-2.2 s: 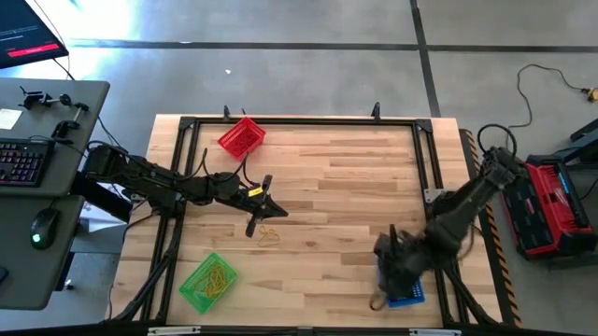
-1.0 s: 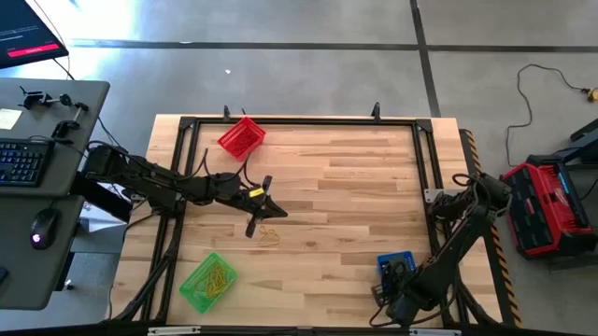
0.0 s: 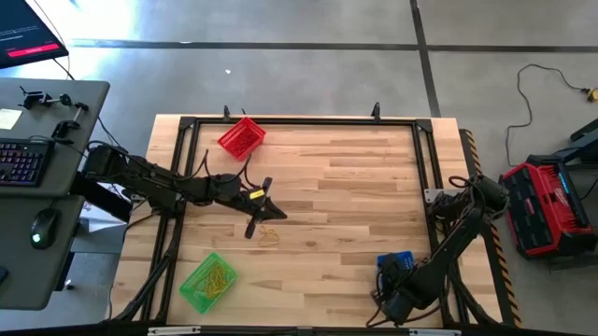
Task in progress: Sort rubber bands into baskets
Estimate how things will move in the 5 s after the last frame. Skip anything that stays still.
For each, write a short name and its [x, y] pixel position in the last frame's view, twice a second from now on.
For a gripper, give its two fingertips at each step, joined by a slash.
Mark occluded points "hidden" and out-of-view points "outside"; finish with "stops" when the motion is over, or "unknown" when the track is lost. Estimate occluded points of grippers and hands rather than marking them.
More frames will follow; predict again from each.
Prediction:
robot's left gripper: [287, 217]/[287, 217] [287, 220]/[287, 220] [287, 220]/[287, 220] [287, 220]/[287, 220] [286, 222]/[286, 222] [284, 221]/[284, 221] [280, 229]/[279, 232] [272, 228]/[271, 234] [270, 227]/[270, 233] [270, 229]/[269, 235] [269, 234]/[269, 235]
robot's right gripper: [393, 283]/[393, 283] [393, 292]/[399, 287] [396, 293]/[402, 287] [381, 270]/[381, 270] [344, 250]/[344, 250] [322, 231]/[322, 230] [321, 225]/[321, 225] [319, 224]/[319, 224] [318, 227]/[318, 227] stops

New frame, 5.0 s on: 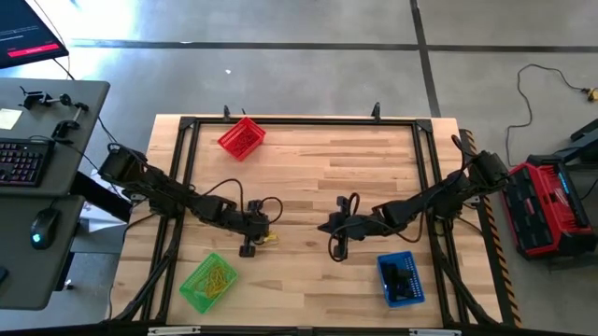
yellow rubber band: [268, 238] [266, 239] [239, 259] [221, 262] [205, 267] [201, 280] [206, 287] [209, 286] [211, 284] [214, 283] [216, 281]
robot's left gripper: [269, 234]/[269, 235] [268, 236]/[268, 236] [243, 253]/[243, 253] [224, 258]/[224, 258] [205, 263]/[205, 263] [204, 276]/[204, 276] [201, 299]/[201, 299] [204, 294]/[204, 294] [214, 285]/[214, 285] [207, 279]/[207, 284] [215, 277]/[216, 277]

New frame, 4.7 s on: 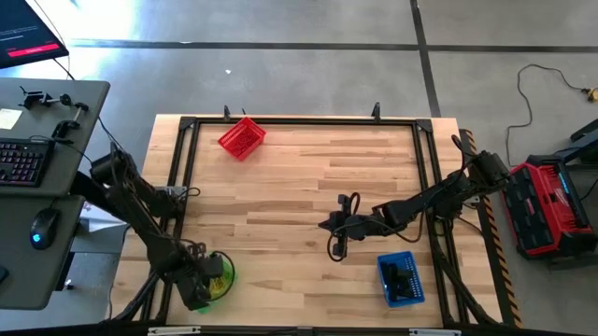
robot's left gripper: [208, 280]/[208, 284] [217, 276]/[217, 276] [211, 275]/[211, 278] [219, 269]/[219, 276] [245, 271]/[245, 271] [278, 250]/[278, 250] [289, 219]/[289, 219] [293, 194]/[293, 194] [281, 173]/[281, 173] [259, 161]/[259, 161] [237, 162]/[237, 162]
robot's right gripper: [319, 226]/[319, 226] [319, 226]/[319, 226] [319, 226]/[319, 226] [319, 226]/[319, 226] [315, 226]/[315, 226] [314, 224]/[314, 224] [328, 202]/[328, 202] [341, 189]/[341, 189] [354, 184]/[354, 184] [362, 178]/[362, 178] [367, 172]/[367, 172]

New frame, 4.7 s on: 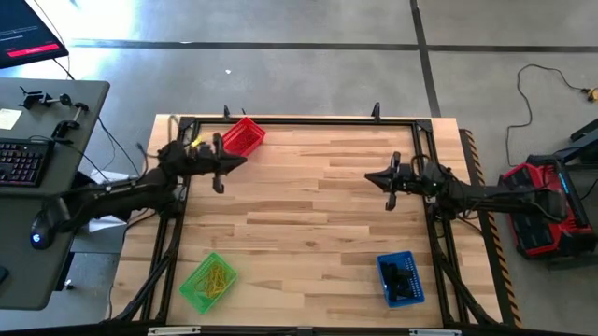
robot's left gripper: [248, 159]/[248, 159] [232, 165]/[232, 165] [230, 163]/[230, 163] [232, 169]/[232, 169] [235, 181]/[235, 181] stops

